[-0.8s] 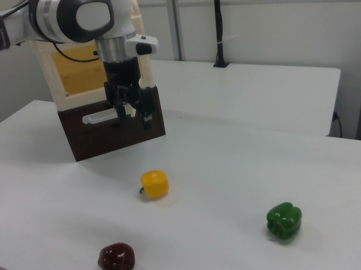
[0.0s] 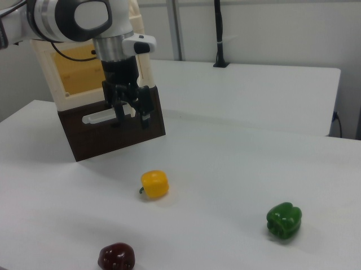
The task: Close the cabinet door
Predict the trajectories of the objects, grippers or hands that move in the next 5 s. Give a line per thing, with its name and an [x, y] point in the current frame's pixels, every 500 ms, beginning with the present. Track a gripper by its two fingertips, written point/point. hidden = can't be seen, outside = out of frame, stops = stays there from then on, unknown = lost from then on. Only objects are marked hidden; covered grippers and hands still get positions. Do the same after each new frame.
cream cabinet door with orange handle: [133, 74] [133, 74] [133, 74] [133, 74] [133, 74] [133, 74] [133, 74] [129, 73] [118, 72] [108, 71] [101, 69]
gripper: [145, 128]/[123, 121] [142, 128]/[120, 119] [141, 126]/[118, 116] [146, 114]/[120, 103] [152, 106]/[123, 101] [154, 104]/[140, 107] [156, 98]/[156, 98] [160, 86]/[160, 86] [140, 83]/[140, 83] [110, 84]/[109, 84] [88, 82]/[88, 82]

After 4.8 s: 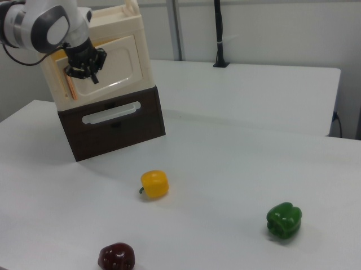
gripper: [96, 82]/[96, 82] [78, 82]/[78, 82] [72, 82]/[72, 82] [70, 79]/[70, 79] [72, 79]/[72, 79] [72, 79]/[72, 79] [73, 88]/[72, 88] [82, 107]/[80, 107] [111, 120]/[93, 117] [134, 125]/[114, 118] [138, 123]/[118, 114]

